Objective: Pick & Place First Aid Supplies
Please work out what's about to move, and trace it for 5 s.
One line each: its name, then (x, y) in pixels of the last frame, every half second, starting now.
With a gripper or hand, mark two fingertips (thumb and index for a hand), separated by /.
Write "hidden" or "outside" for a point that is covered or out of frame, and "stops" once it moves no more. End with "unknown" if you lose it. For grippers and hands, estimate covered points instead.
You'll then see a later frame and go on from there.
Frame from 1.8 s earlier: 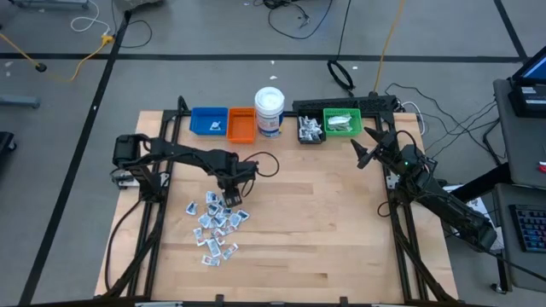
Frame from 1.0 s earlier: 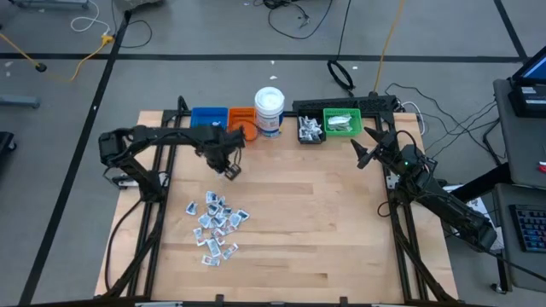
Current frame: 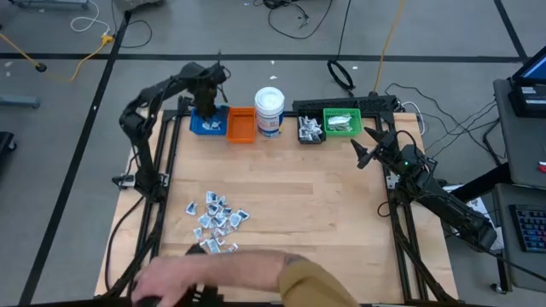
small white and blue packet: (211, 197) (211, 197) (211, 197) (211, 197) (211, 197) (211, 197) (210, 194) (208, 188) (207, 172) (208, 149) (209, 125)
human hand: (162, 305)/(136, 281) (165, 305)/(142, 287) (168, 305)/(148, 293) (171, 305)/(153, 298) outside outside outside outside outside outside (168, 302)/(144, 277)
robot's left gripper: (207, 123)/(207, 123) (207, 117)/(212, 118) (209, 120)/(221, 125) (215, 133)/(225, 139) (209, 170)/(219, 177) (203, 191)/(214, 199) (207, 193)/(214, 198) (207, 189)/(208, 189) (210, 173)/(210, 173) (207, 151)/(207, 151) (209, 124)/(209, 124)

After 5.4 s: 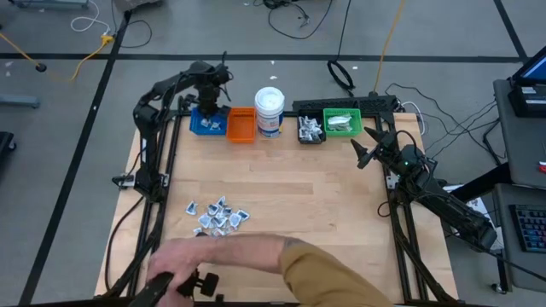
small white and blue packet: (191, 208) (191, 208) (191, 208) (191, 208) (191, 208) (191, 208) (192, 208) (196, 203) (199, 182) (200, 153) (202, 137)
human hand: (170, 289)/(149, 266) (168, 292)/(147, 273) (164, 301)/(145, 291) outside outside outside outside outside outside (154, 305)/(129, 297) (157, 303)/(133, 288)
robot's left gripper: (207, 121)/(207, 121) (202, 119)/(211, 122) (200, 127)/(214, 128) (197, 160)/(209, 159) (186, 188)/(200, 189) (185, 199)/(198, 203) (190, 207)/(198, 210) (200, 206)/(200, 206) (195, 186)/(195, 186) (200, 155)/(200, 155) (203, 125)/(203, 125)

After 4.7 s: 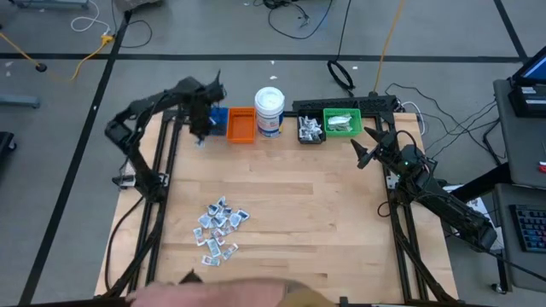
small white and blue packet: (200, 142) (203, 135) (205, 128) (207, 121) stops
small white and blue packet: (221, 202) (221, 202) (221, 202) (221, 202) (221, 202) (221, 202) (221, 202) (220, 196) (218, 190) (217, 184) (213, 159)
human hand: (154, 305)/(129, 297) (159, 302)/(135, 283) (164, 297)/(142, 269) (169, 293)/(148, 255) outside outside outside outside outside outside outside
robot's left gripper: (202, 141)/(202, 141) (206, 119)/(206, 119) (211, 117)/(213, 117) (205, 117)/(218, 120) (212, 133)/(225, 135) (212, 167)/(225, 168) (211, 189)/(224, 191) (213, 201)/(226, 203) (220, 203)/(220, 204) (218, 186)/(218, 186) (210, 169)/(210, 169)

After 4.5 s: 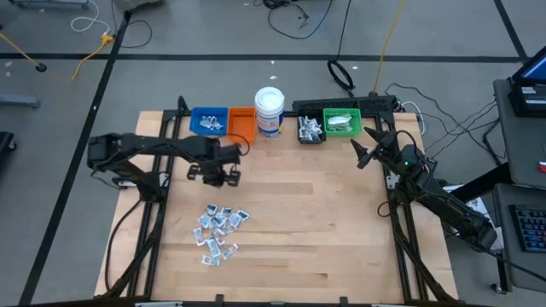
small white and blue packet: (217, 184) (213, 159) (210, 134) (211, 124) (213, 124) (213, 124) hidden hidden hidden (213, 124) (213, 124)
human hand: outside outside (160, 305)/(132, 273) (162, 304)/(138, 267) (166, 302)/(147, 260) (170, 305)/(148, 268) outside outside outside outside outside
robot's left gripper: (218, 186)/(218, 186) (210, 169)/(210, 169) (206, 136)/(207, 136) (211, 122)/(211, 122) (212, 121)/(215, 122) (210, 124)/(219, 130) (208, 150)/(209, 160) (208, 175)/(208, 185) (203, 194)/(208, 203) (201, 201)/(209, 210) (205, 204)/(212, 213)

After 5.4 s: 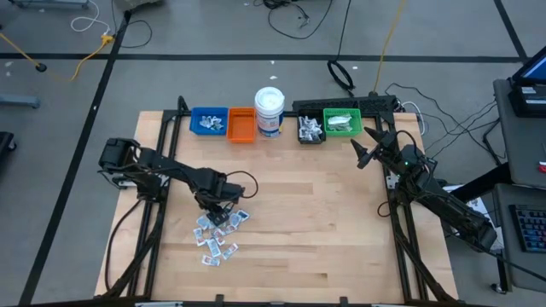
small white and blue packet: (210, 214) hidden hidden hidden hidden (209, 124) (210, 124) (210, 124) hidden hidden (210, 124)
human hand: outside outside outside outside outside (163, 305)/(152, 249) (160, 305)/(144, 267) (154, 305)/(133, 289) outside outside outside
robot's left gripper: (205, 207)/(212, 216) (208, 211)/(209, 213) (209, 198)/(209, 198) (204, 176)/(204, 176) (206, 136)/(206, 136) (207, 123)/(207, 124) (203, 118)/(212, 123) (207, 140)/(219, 143) (213, 171)/(226, 175) (216, 197)/(229, 202) (217, 203)/(229, 208)

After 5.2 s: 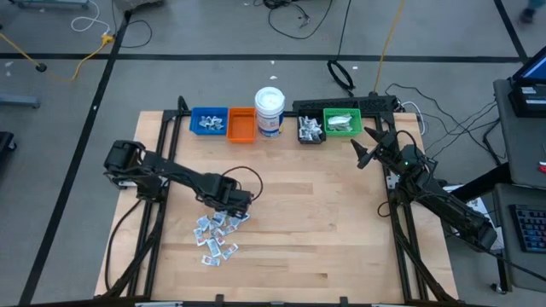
small white and blue packet: (224, 210) hidden hidden hidden hidden (208, 120) (209, 121) hidden hidden hidden (209, 121)
human hand: outside outside outside outside (154, 305)/(147, 278) (156, 303)/(157, 237) (155, 300)/(156, 233) (158, 303)/(148, 265) outside outside outside
robot's left gripper: (220, 204)/(231, 209) (225, 206)/(226, 207) (220, 194)/(221, 194) (208, 169)/(208, 169) (206, 132)/(206, 132) (208, 117)/(210, 118) (206, 120)/(216, 121) (206, 120)/(218, 121) (202, 158)/(214, 161) (199, 192)/(211, 197) (195, 206)/(208, 211)

